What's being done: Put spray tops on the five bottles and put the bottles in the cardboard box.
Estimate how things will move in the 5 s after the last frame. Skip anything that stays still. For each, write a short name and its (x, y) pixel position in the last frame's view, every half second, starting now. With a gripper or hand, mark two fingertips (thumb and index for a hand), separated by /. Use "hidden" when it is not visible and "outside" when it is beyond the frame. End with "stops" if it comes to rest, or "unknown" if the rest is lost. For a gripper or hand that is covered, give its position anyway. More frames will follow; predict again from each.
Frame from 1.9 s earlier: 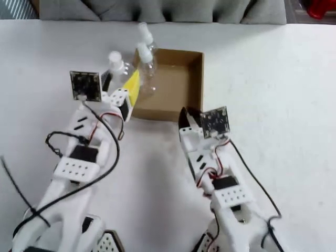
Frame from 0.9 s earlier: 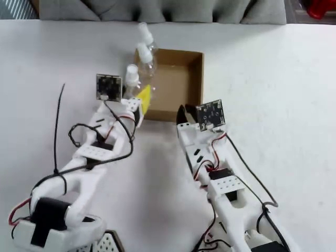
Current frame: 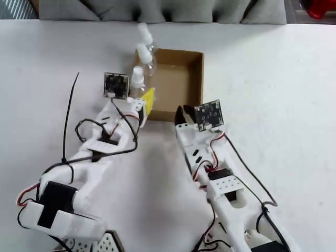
clear bottle with spray top: (139, 90) (149, 87) (160, 85) (171, 87) stops
left gripper: (130, 89)/(154, 88) (132, 88)/(160, 91) (134, 88)/(164, 93) (136, 91)/(166, 97) (137, 93)/(168, 100) (116, 93)/(132, 96) (96, 106)/(102, 107) (87, 121)/(92, 121) (86, 118)/(91, 117) stops
right gripper: (180, 106)/(184, 105) (180, 106)/(184, 105) (180, 106)/(184, 105) (180, 106)/(184, 106) (185, 107)/(191, 106) (189, 110)/(195, 109) (193, 109)/(200, 108) (197, 100)/(205, 99) (193, 85)/(200, 84) (195, 81)/(202, 81) (190, 78)/(198, 80)

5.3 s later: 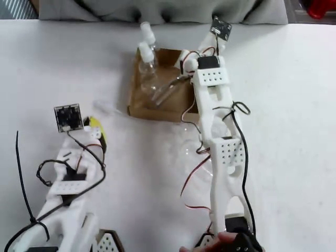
clear plastic bottle: (199, 161) (199, 162) (199, 162) (199, 162) (199, 162) (199, 162) (199, 162) (199, 163) (199, 163) (198, 165) (197, 168)
clear plastic bottle: (202, 133) (202, 135) (202, 135) (202, 135) (202, 135) (202, 135) (202, 135) (202, 136) (202, 136) (201, 138) (201, 141)
right gripper: (186, 76)/(194, 79) (187, 76)/(194, 79) (190, 79)/(198, 81) (194, 81)/(201, 82) (201, 83)/(209, 84) (202, 90)/(209, 90) (202, 96)/(209, 96) (200, 99)/(208, 98) (199, 102)/(206, 100) (198, 105)/(205, 103) (199, 107)/(205, 104)
human hand: (182, 249)/(235, 237) (207, 251)/(229, 245) outside outside outside outside outside outside outside outside outside

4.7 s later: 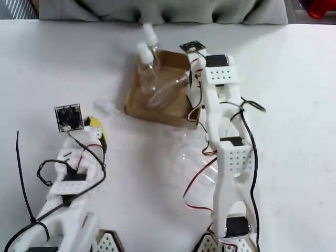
cardboard box: (165, 88) (165, 93) (165, 98) (164, 105) (164, 112) stops
clear bottle with spray top: (170, 90) (168, 95) (166, 100) (165, 106) (165, 113) (165, 115) stops
clear bottle with spray top: (147, 70) (145, 77) (143, 83) (141, 91) (140, 99) stops
clear bottle with spray top: (152, 50) (148, 57) (145, 63) (143, 71) (142, 78) stops
clear plastic bottle: (198, 165) (196, 170) (194, 174) (188, 182) (174, 201) stops
clear plastic bottle: (201, 139) (201, 142) (201, 146) (201, 153) (201, 160) stops
right gripper: (198, 106)/(205, 103) (199, 108)/(206, 105) (199, 111)/(206, 107) (199, 117)/(206, 113) (198, 125)/(205, 121) (200, 121)/(207, 118) (199, 114)/(206, 112) (187, 104)/(195, 104) (183, 100)/(190, 100) (187, 103)/(195, 103) (225, 121)/(232, 121)

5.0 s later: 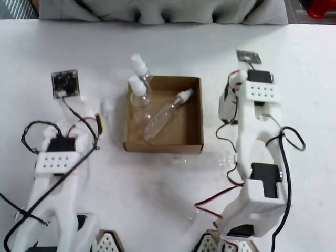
cardboard box: (164, 114) (164, 114) (164, 114) (164, 114) (164, 114) (167, 114) (173, 115) (177, 115) stops
clear bottle with spray top: (165, 116) (165, 116) (165, 116) (165, 116) (165, 116) (169, 116) (174, 116) (177, 116) stops
clear bottle with spray top: (140, 101) (140, 101) (140, 101) (140, 101) (140, 101) (144, 100) (150, 100) (153, 101) stops
clear bottle with spray top: (142, 79) (142, 79) (142, 79) (142, 79) (142, 79) (147, 79) (154, 79) (156, 80) stops
left gripper: (87, 118)/(92, 118) (107, 126)/(113, 127) (111, 128)/(119, 130) (115, 131)/(125, 132) (119, 133)/(131, 135) (125, 134)/(133, 136) (131, 134)/(137, 135) (135, 134)/(141, 135) (136, 134)/(152, 135) (136, 134)/(168, 134) (124, 135)/(162, 132)
right gripper: (225, 121)/(232, 121) (236, 128)/(243, 130) stops

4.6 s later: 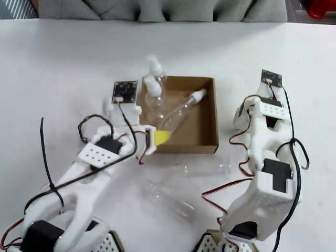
left gripper: (136, 134)/(172, 134) (120, 136)/(160, 131) (104, 137)/(148, 128) (94, 142)/(123, 135) (90, 147)/(101, 144) (88, 147)/(96, 146) stops
right gripper: (237, 128)/(244, 130) (237, 128)/(244, 130) (237, 128)/(244, 130) (230, 114)/(239, 116) (217, 98)/(228, 101) (198, 94)/(214, 99) (190, 94)/(207, 100) (189, 95)/(207, 101) (190, 95)/(205, 101) (191, 94)/(200, 99) (190, 93)/(200, 97)

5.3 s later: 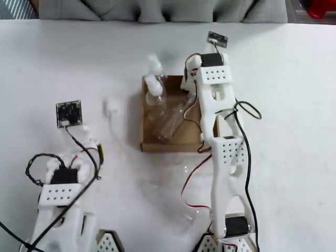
clear bottle with spray top: (177, 115) (179, 114) (179, 113) (175, 114) (170, 116) (167, 118) (165, 121) (162, 121) (159, 121) (156, 121) (153, 121)
right gripper: (190, 92)/(200, 96) (190, 89)/(200, 93) (189, 86)/(199, 90) (184, 89)/(194, 91) (180, 94)/(190, 97) (177, 98)/(188, 101) (173, 102)/(184, 104) (166, 105)/(180, 104) (159, 107)/(175, 104) (151, 108)/(168, 103) (144, 109)/(161, 103)

